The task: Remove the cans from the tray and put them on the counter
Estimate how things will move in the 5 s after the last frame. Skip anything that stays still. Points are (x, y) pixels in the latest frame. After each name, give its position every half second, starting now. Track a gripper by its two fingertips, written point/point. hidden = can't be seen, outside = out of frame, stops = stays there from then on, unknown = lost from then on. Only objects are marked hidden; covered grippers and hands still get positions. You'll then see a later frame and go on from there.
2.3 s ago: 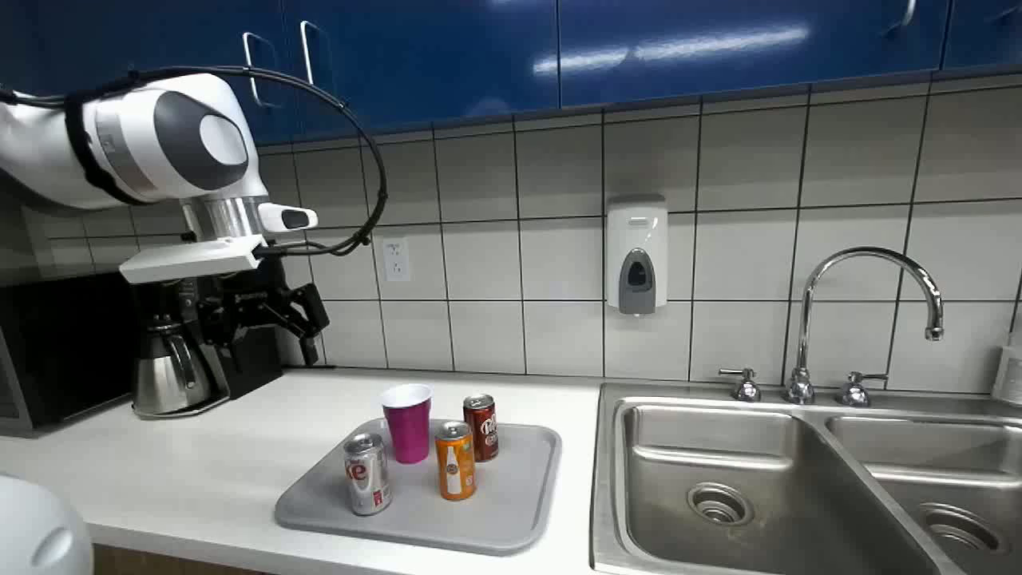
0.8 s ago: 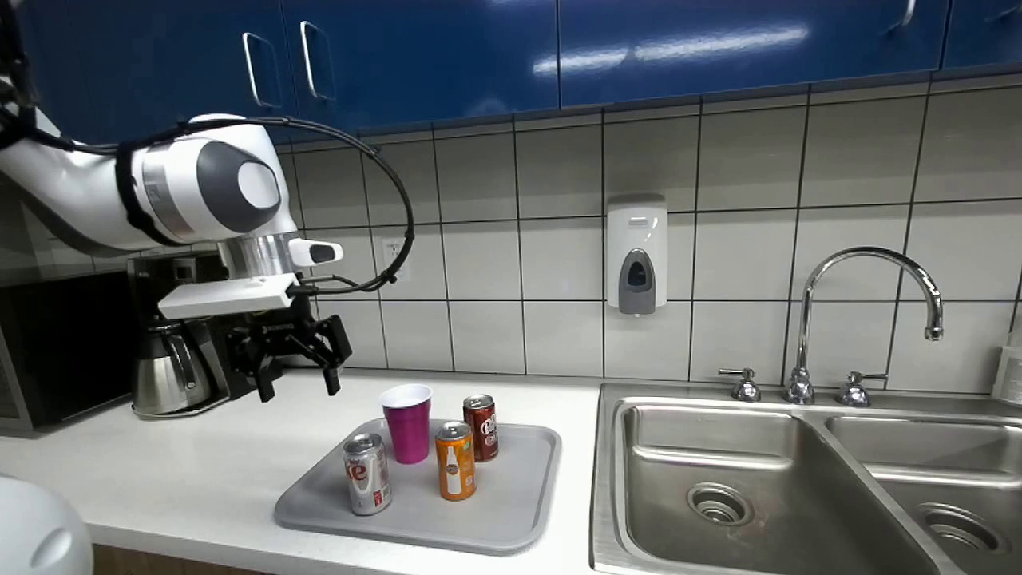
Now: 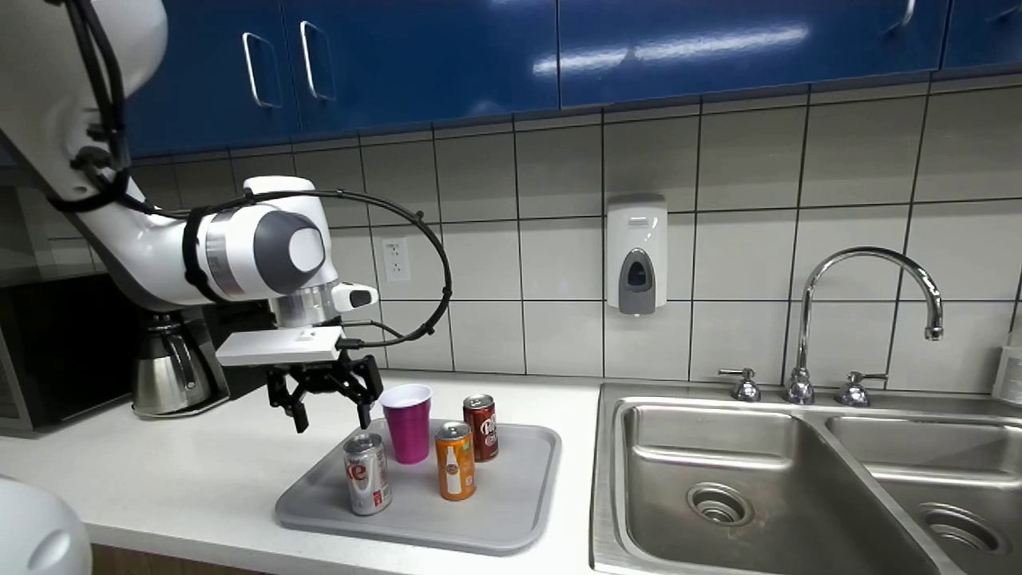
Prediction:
silver Diet Coke can: (367, 474) (367, 474) (367, 474) (367, 474) (367, 474) (367, 474) (367, 474) (364, 472) (360, 468) (339, 443) (318, 429)
gripper: (364, 424)/(305, 429) (380, 427)/(322, 431) (394, 438)/(336, 441) (396, 459)/(338, 463) (394, 461)/(338, 466) (393, 459)/(337, 465) (394, 460)/(339, 466) (387, 466)/(350, 470) (383, 463)/(346, 467) (362, 436)/(325, 441) (338, 416)/(302, 421)

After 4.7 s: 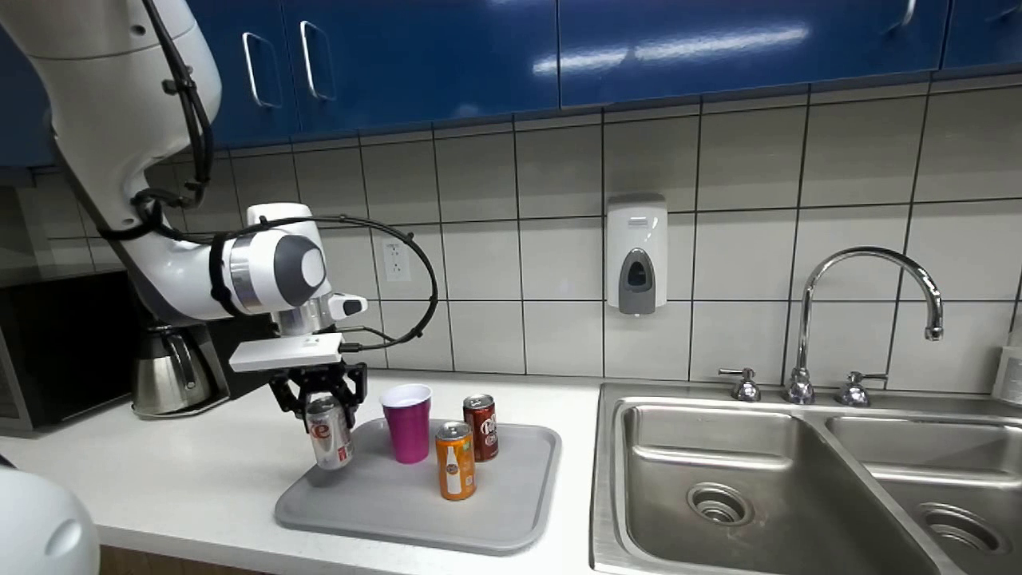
silver Diet Coke can: (329, 431) (308, 426) (290, 423) (289, 429) (287, 436) stops
gripper: (351, 425)/(315, 431) (327, 413)/(291, 417) (311, 414)/(276, 420) (311, 412)/(277, 419) (306, 426)/(272, 432) (307, 433)/(273, 439) (311, 418)/(260, 428) (313, 381)/(263, 391) (342, 369)/(292, 379) (388, 374)/(339, 382) (421, 388)/(372, 394)

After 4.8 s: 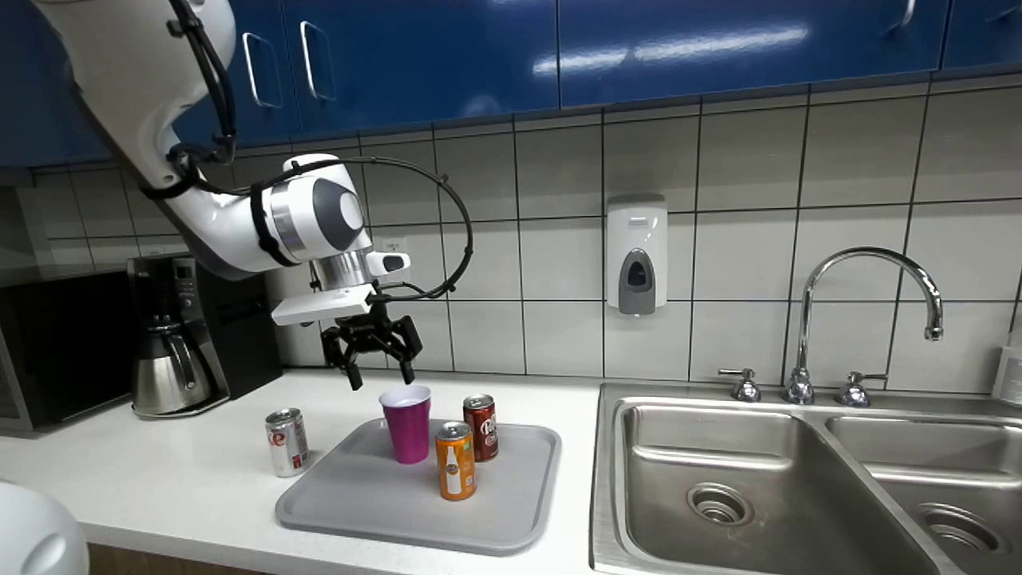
gripper: (409, 381)/(360, 388) (442, 394)/(392, 398) (465, 396)/(417, 399) (480, 389)/(434, 389) (499, 392)/(455, 391) (506, 401)/(463, 401) (505, 403)/(463, 403) (503, 414)/(461, 414) (502, 416)/(460, 416) stops

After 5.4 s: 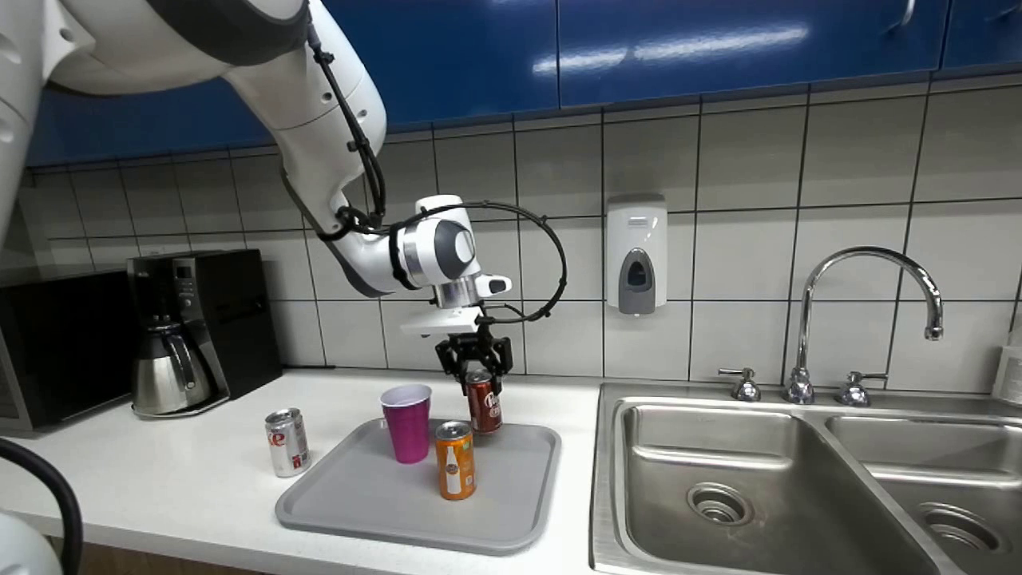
dark red Dr Pepper can: (482, 401) (492, 380) (501, 383) (506, 387) (511, 391) stops
gripper: (498, 395)/(470, 396) (507, 372)/(479, 373) (516, 377)/(489, 378) (523, 376)/(496, 378) (525, 385)/(498, 387) (524, 387)/(498, 389) (526, 388)/(495, 390) (526, 362)/(488, 366) (522, 353)/(482, 356) (512, 370)/(470, 373) (499, 372)/(453, 374)

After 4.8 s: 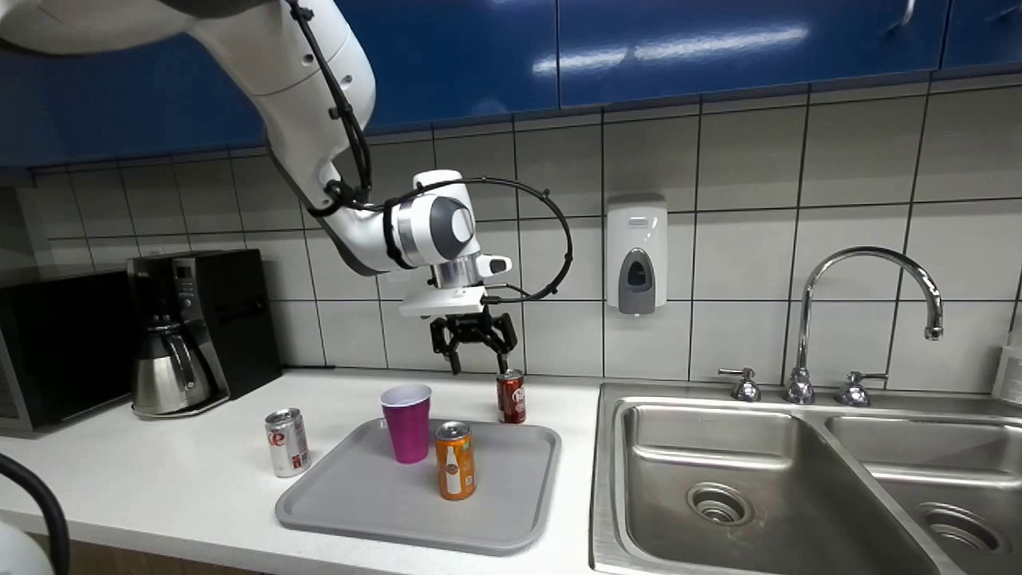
gripper: (504, 372)/(460, 374) (491, 373)/(443, 376) (479, 387)/(428, 388) (476, 407)/(423, 408) (476, 410)/(423, 411) (476, 416)/(423, 417) (478, 430)/(426, 431) (481, 436)/(430, 438) (480, 448)/(429, 450) (478, 454)/(432, 456) (474, 456)/(439, 458)

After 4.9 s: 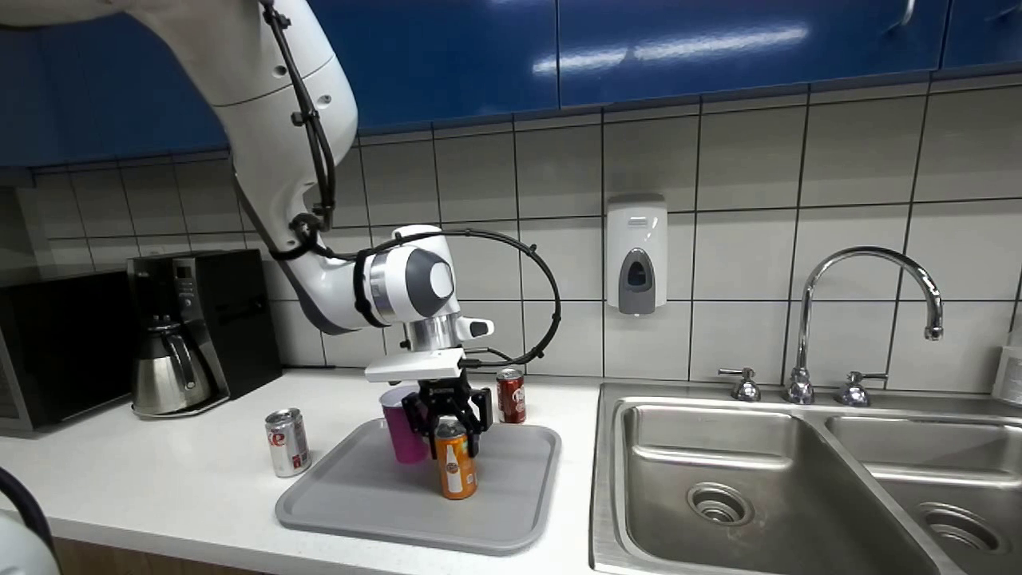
orange soda can: (455, 458) (456, 452) (462, 430) (469, 404) (471, 383) (465, 377) (460, 371) (449, 375) (451, 383) (454, 388) (455, 390)
gripper: (474, 456)/(439, 458) (475, 451)/(440, 453) (480, 426)/(447, 429) (486, 401)/(454, 403) (489, 379)/(458, 382) (482, 375)/(453, 378) (476, 368)/(449, 371) (465, 371)/(438, 374) (465, 379)/(439, 383) (468, 383)/(443, 387) (470, 387)/(445, 391)

